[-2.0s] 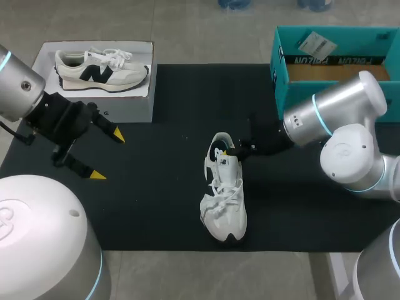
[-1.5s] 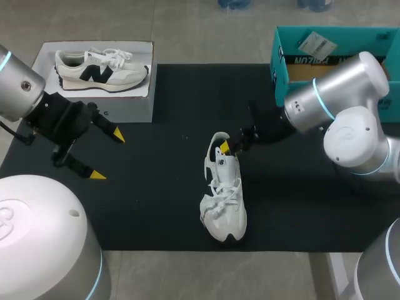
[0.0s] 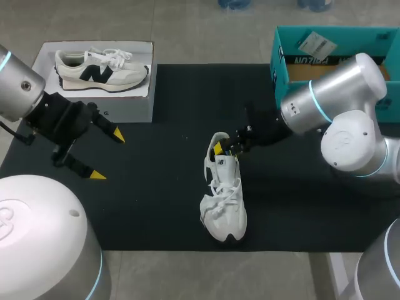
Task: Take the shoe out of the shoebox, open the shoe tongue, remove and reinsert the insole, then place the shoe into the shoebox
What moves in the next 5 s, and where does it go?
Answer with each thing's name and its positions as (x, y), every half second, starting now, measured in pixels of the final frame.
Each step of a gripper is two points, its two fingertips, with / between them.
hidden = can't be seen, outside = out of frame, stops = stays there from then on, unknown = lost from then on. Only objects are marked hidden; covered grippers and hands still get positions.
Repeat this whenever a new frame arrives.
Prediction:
robot's right gripper: (215, 153)/(229, 153) (212, 139)/(236, 146) (199, 133)/(228, 141) (194, 131)/(227, 140) (205, 145)/(225, 147) (219, 156)/(220, 156) (221, 172)/(221, 172) (220, 175)/(220, 175) (219, 169)/(219, 169) (217, 176)/(226, 177) (213, 171)/(229, 172)

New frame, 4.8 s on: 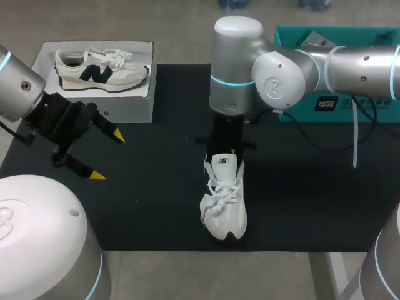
robot's right gripper: (213, 175)/(230, 176) (210, 161)/(234, 162) (203, 150)/(237, 151) (210, 174)/(224, 175) (223, 173)/(223, 173) (214, 163)/(214, 163) (207, 156)/(223, 153) (205, 157)/(233, 145) (210, 162)/(227, 141) (218, 165)/(224, 140) (224, 147)/(226, 123)

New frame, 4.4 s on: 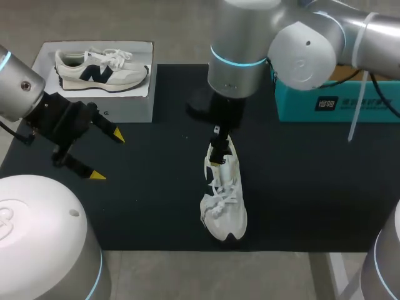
white sneaker: (224, 190) (224, 190) (224, 190) (224, 190) (224, 190) (227, 189) (241, 181) (239, 162) (246, 138) (246, 131) (278, 112)
black insole with white lettering: hidden (223, 193) (223, 193) (223, 193) (223, 193) (223, 193) hidden (238, 162) (246, 143) (246, 136) (249, 133)
robot's right gripper: (216, 167)/(223, 141) (224, 149)/(227, 126) (222, 148)/(223, 125) (223, 153)/(224, 130) (223, 152)/(225, 130) (224, 149)/(225, 137) (223, 147)/(223, 144) (227, 120)/(228, 118) (235, 83)/(235, 80) (233, 80)/(233, 77) (276, 57)/(277, 54)

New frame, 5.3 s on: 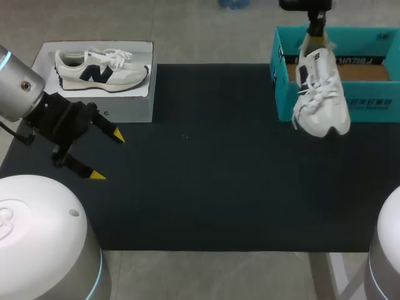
white sneaker: (321, 88) (342, 75) (363, 63) (363, 58) (346, 53) (333, 46) (330, 47) (333, 49) (341, 53) (348, 53) (354, 49)
robot's right gripper: (319, 41)/(320, 39) (358, 22)/(359, 19) (364, 16)/(364, 13) (365, 18)/(365, 16) (372, 17)/(374, 15) (371, 20)/(374, 19) (374, 21)/(377, 20) (384, 35)/(387, 35) (392, 39)/(396, 39) (398, 38)/outside outside

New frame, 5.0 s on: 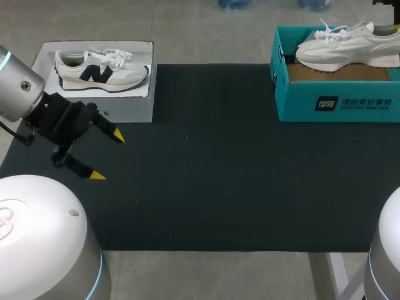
white sneaker: (354, 49) (354, 59) (353, 56) (354, 52) (353, 54) (350, 64) (348, 75) (345, 82) (344, 86) stops
robot's right gripper: outside outside (399, 56)/outside outside outside (398, 54)/outside (393, 66)/(396, 66) (389, 76)/(392, 76) (387, 80)/(391, 80) (380, 66)/outside (375, 55)/outside

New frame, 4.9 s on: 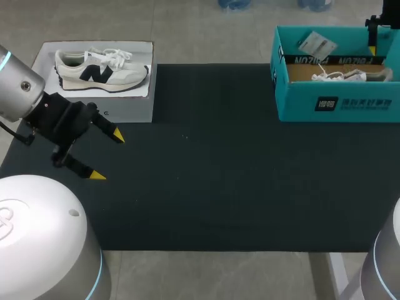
robot's left gripper: (120, 145)/(104, 177) (117, 134)/(100, 166) (87, 104)/(61, 130) (82, 103)/(50, 116) (83, 102)/(51, 112) (71, 87)/(38, 88) (59, 67)/(31, 65) (64, 63)/(38, 62) (67, 58)/(41, 57) (61, 54)/(34, 52) (65, 59)/(39, 59)

